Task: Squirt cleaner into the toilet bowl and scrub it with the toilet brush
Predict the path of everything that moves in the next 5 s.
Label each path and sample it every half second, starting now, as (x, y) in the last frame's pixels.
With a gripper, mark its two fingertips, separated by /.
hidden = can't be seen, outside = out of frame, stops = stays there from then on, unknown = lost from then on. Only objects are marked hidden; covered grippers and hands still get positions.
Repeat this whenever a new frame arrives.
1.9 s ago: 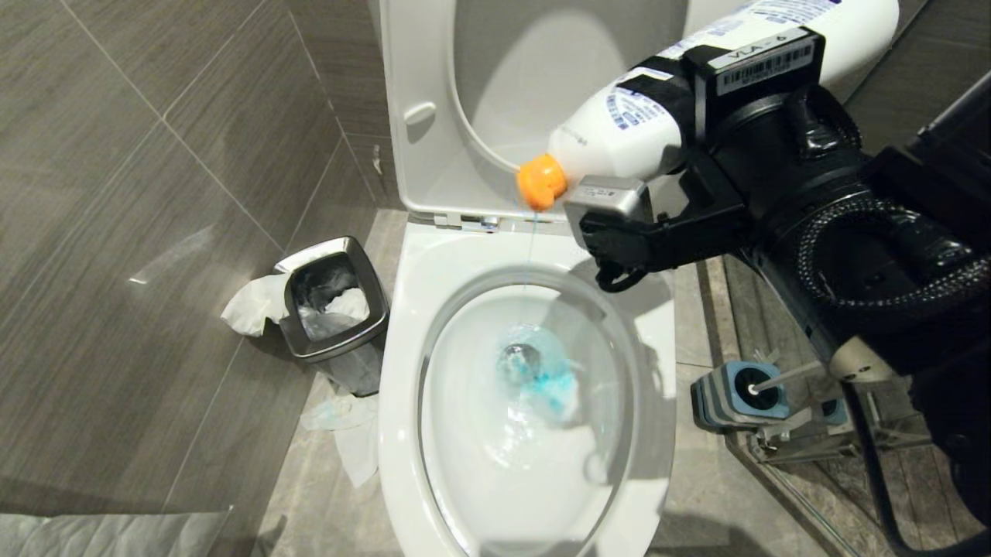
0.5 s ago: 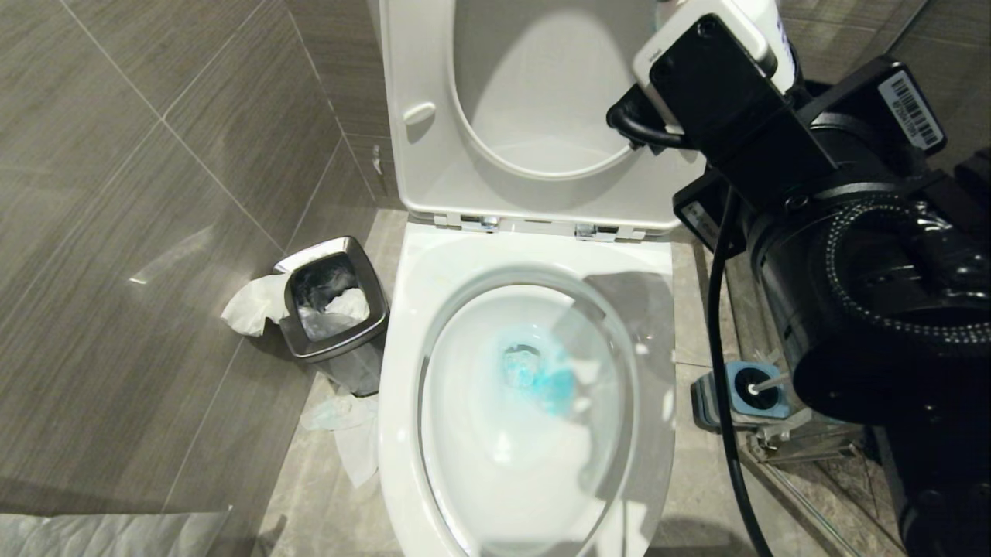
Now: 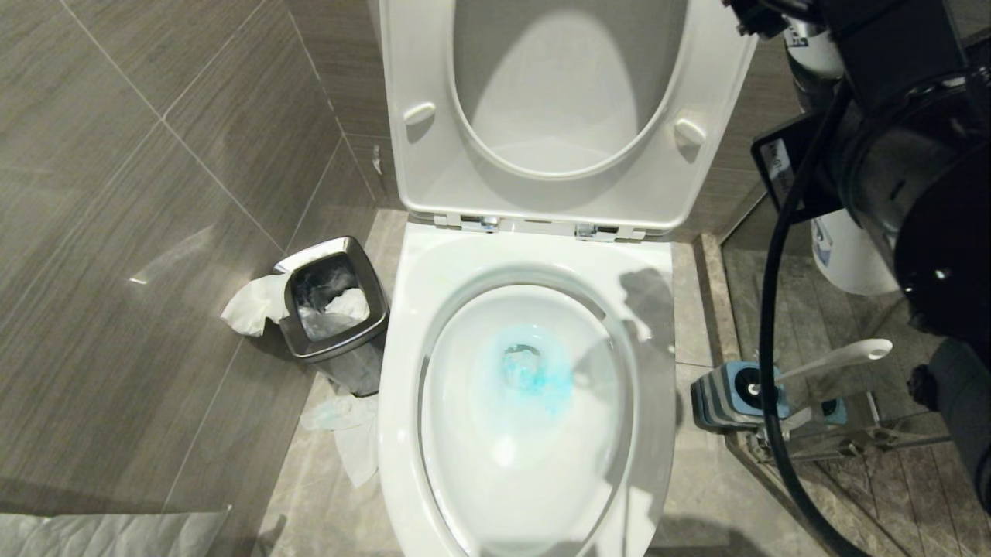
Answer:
white cleaner bottle with orange cap: (838, 132) (917, 133) (930, 138) (944, 125) (977, 96) (947, 119) (919, 140) (907, 145) (891, 144) (847, 153) (794, 194)
robot's right gripper: (812, 124)/(904, 83) (896, 103)/outside (898, 111)/outside (918, 122)/outside (977, 95)/outside (891, 127)/(968, 87) (911, 119)/(977, 106) (900, 138)/(960, 131) (876, 142)/(930, 137) (827, 157)/(872, 154) (769, 201)/(807, 198)

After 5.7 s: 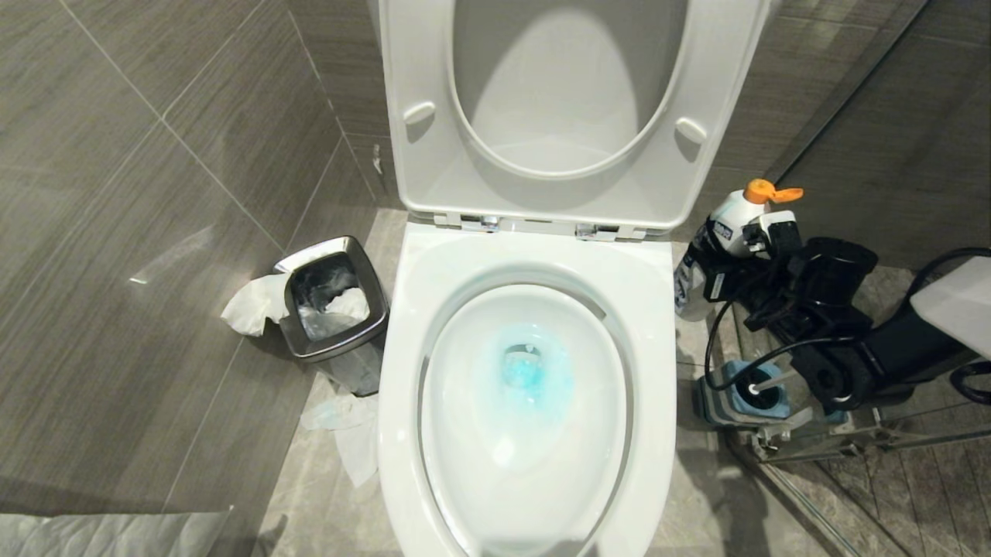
white cleaner bottle with orange cap: (717, 254) (701, 267) (686, 280) (683, 283) (681, 282) (680, 281) (682, 280) (690, 276) (693, 271) hidden hidden
toilet brush with white handle: (805, 373) (805, 373) hidden hidden hidden hidden hidden hidden (866, 348) stops
robot's right gripper: (704, 252)/(734, 249) (682, 271)/(709, 268) (665, 281)/(690, 278) (662, 284)/(687, 281) (661, 282)/(686, 278) (658, 280)/(684, 277) (659, 277)/(684, 273) (656, 268)/(680, 265) (653, 258)/(678, 254) stops

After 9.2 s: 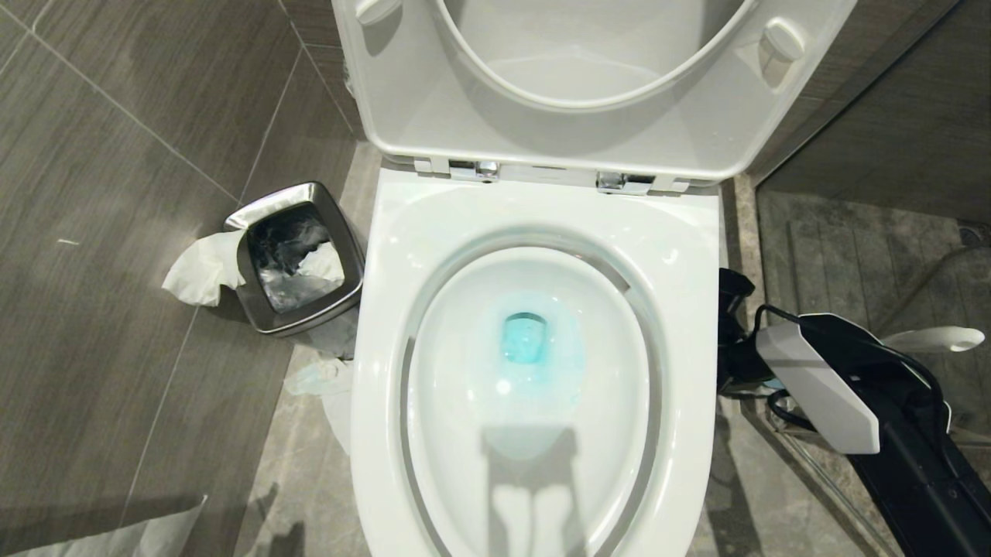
robot's right gripper: (645, 257)/(668, 254) (644, 258)/(667, 255) (637, 254)/(676, 249) (637, 255)/(683, 249) (644, 253)/(694, 245) (652, 261)/(706, 253) (698, 258)/(736, 252) (772, 252)/(774, 252) (821, 223)/(823, 222) (871, 215)/(873, 214) (955, 255)/(957, 255)

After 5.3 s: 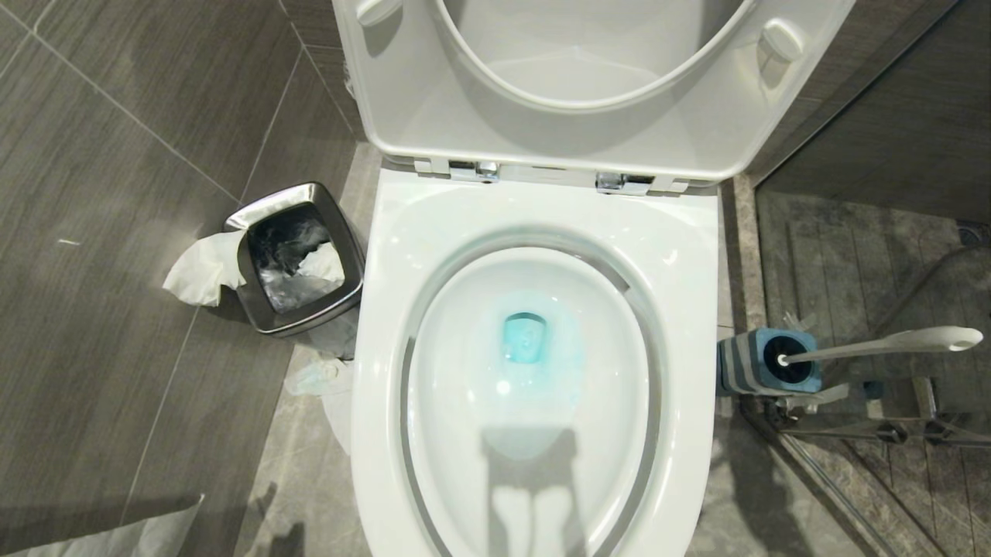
robot's right gripper: outside outside outside outside outside outside outside (975, 469)/outside (931, 476)/outside (880, 443)/(988, 461) (865, 405)/(974, 426)

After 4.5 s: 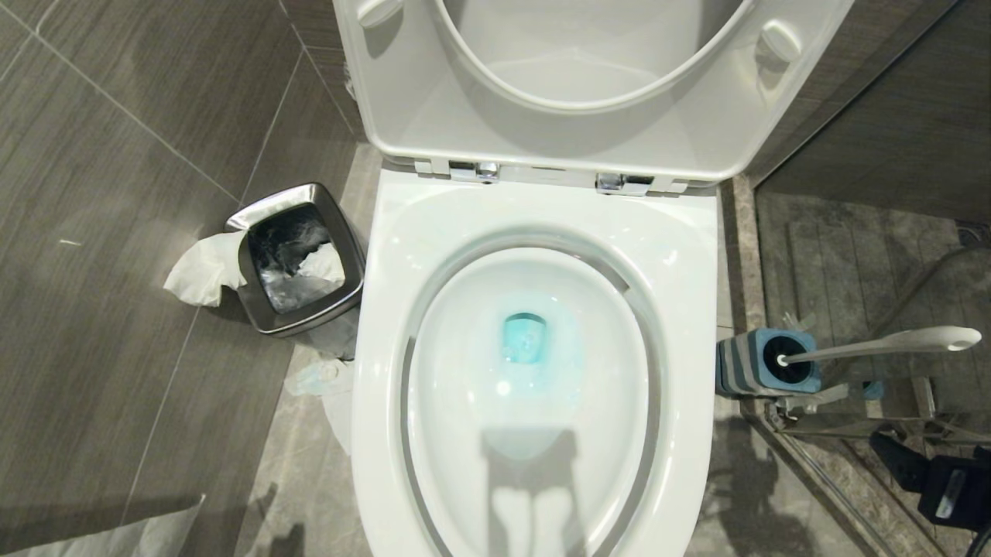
robot's right gripper: (878, 439)/(986, 457) (864, 406)/(972, 426) (853, 386)/(958, 405) (839, 369)/(939, 385) (822, 354)/(917, 365) (824, 347)/(919, 354) (825, 337)/(919, 343) (817, 333)/(908, 339) (813, 332)/(901, 337) (827, 326)/(882, 329) (844, 326)/(863, 327)

